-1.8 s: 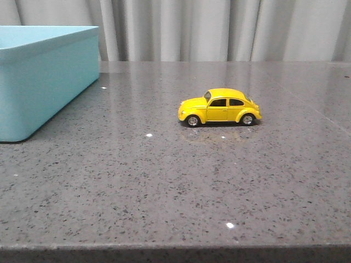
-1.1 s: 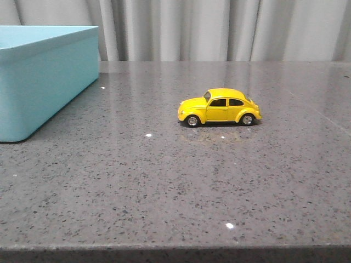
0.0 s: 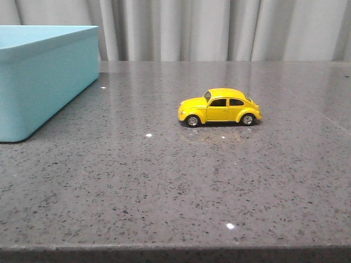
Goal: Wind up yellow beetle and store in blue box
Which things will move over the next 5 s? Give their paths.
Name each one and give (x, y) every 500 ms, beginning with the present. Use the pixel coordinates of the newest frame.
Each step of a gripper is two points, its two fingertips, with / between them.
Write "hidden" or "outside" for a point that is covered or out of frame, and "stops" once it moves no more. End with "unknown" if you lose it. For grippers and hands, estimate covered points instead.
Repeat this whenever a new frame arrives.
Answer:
yellow toy beetle car: (220, 107) (220, 107) (220, 107) (220, 107) (220, 107) (218, 107) (217, 107) (219, 107) (263, 106) (255, 106) (149, 109)
right gripper: outside outside outside outside (242, 53)/(292, 60) (219, 73)/(268, 77) (202, 91)/(249, 93) (206, 101)/(254, 102) (252, 100)/(300, 96) outside outside

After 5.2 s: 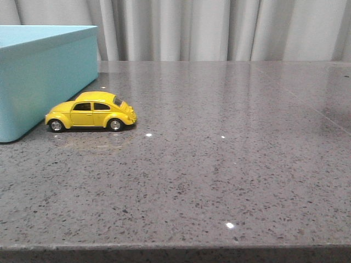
yellow toy beetle car: (90, 112) (87, 112) (86, 112) (86, 112) (88, 109) (92, 104) hidden hidden hidden hidden hidden
left gripper: outside outside outside (101, 95)/(99, 88) (103, 99)/(102, 91) (107, 105)/(107, 97) outside outside (12, 72)/(18, 67) (14, 78)/(19, 72) (14, 49)/(17, 44)

